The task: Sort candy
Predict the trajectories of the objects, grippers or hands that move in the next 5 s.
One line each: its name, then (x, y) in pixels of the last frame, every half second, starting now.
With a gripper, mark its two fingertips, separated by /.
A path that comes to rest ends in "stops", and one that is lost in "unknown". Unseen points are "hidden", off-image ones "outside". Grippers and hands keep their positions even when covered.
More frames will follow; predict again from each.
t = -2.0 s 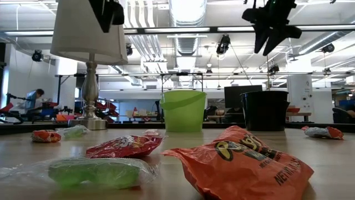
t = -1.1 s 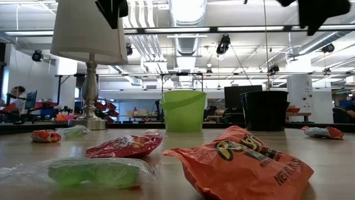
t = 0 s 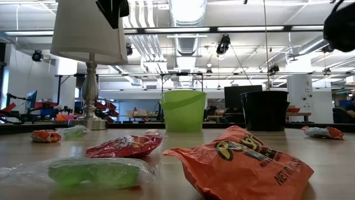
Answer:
teal candy in clear wrapper: hidden hidden hidden hidden hidden hidden (299, 66) (267, 57) (215, 31) hidden hidden
robot's left gripper: (115, 27)/(109, 14) (115, 27)/(109, 14) (114, 27)/(108, 14) (111, 26)/(104, 12) (108, 26)/(100, 12) (95, 29)/(86, 15) (68, 11)/outside outside outside outside outside
robot's right gripper: outside outside outside outside outside outside (328, 69)/(328, 69) (268, 55)/(268, 55) (211, 30)/(211, 30) outside outside

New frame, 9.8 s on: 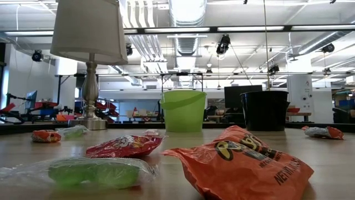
robot's left gripper: outside outside outside outside outside outside (42, 22)/(36, 9) (76, 39)/(83, 30) (72, 66)/(85, 64) (63, 94)/(79, 94) (66, 115)/(84, 114)
robot's right gripper: outside outside outside outside outside (221, 19)/(225, 26) (218, 31)/(222, 37) (216, 45)/(220, 49) (216, 48)/(219, 51) (217, 50)/(219, 52) (222, 53)/(224, 54)

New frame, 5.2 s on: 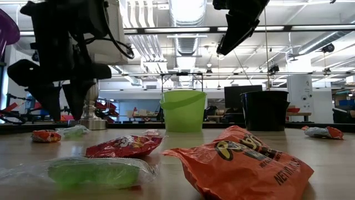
green candy in clear wrapper: (72, 133) (72, 133) (72, 133) (69, 92) (67, 51) hidden hidden hidden hidden hidden hidden
robot's left gripper: (60, 121)/(78, 120) (61, 133)/(77, 131) (64, 136)/(71, 135) (92, 114)/(93, 114) (61, 50)/(61, 50) outside outside outside (31, 17)/(23, 12) (40, 17)/(36, 13) (56, 14)/(54, 12)
robot's right gripper: (222, 53)/(224, 54) (222, 53)/(224, 54) (222, 53)/(224, 54) (222, 53)/(224, 54) (224, 54)/(225, 55) (227, 55)/(227, 56) (226, 53)/(229, 56) (238, 49)/(243, 53) (273, 65)/(281, 66) (279, 78)/(289, 79) (296, 96)/(310, 94)

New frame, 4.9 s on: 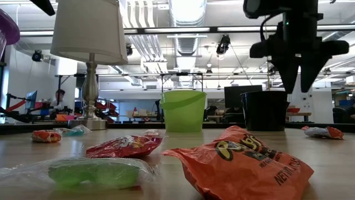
orange and silver wrapped candy: (323, 132) (323, 132) (320, 129) (321, 129) (292, 114) (243, 94) (199, 84) (186, 82) hidden hidden hidden
robot's left gripper: (53, 14)/(50, 11) (78, 18)/(79, 18) (88, 19)/(90, 19) (81, 10)/(83, 8) (77, 8)/(80, 5) (73, 11)/(75, 6) (74, 12)/(77, 8) (73, 12)/(77, 8) (74, 12)/(77, 8) (76, 10)/(78, 5) (81, 23)/(82, 16)
robot's right gripper: (290, 92)/(304, 91) (306, 115)/(321, 114) (307, 135)/(323, 135) (314, 138)/(316, 138) (294, 126)/(294, 126) (223, 86)/(224, 87) (189, 86)/(189, 86) (180, 83)/(182, 84) (179, 79)/(184, 82) (185, 43)/(189, 48) (195, 16)/(200, 23)

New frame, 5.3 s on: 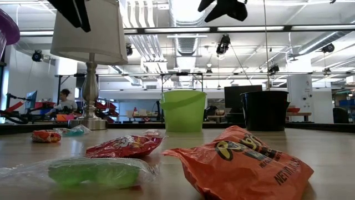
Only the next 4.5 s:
red Skittles packet: (125, 147) (125, 147) (125, 147) (125, 147) (126, 148) (129, 150) (136, 150) (138, 99) (138, 24) hidden
robot's left gripper: (89, 31)/(81, 27) (86, 39)/(81, 32) (66, 26)/(74, 11) (96, 66)/(127, 57) (92, 113)/(131, 115) (107, 158)/(148, 162) (119, 184)/(128, 185) (131, 99)/(132, 98) outside outside
robot's right gripper: (200, 12)/(206, 21) (210, 3)/(216, 13) (243, 17)/(246, 25) (257, 17)/(256, 23) (268, 5)/(266, 13) outside/(275, 2) outside outside outside outside

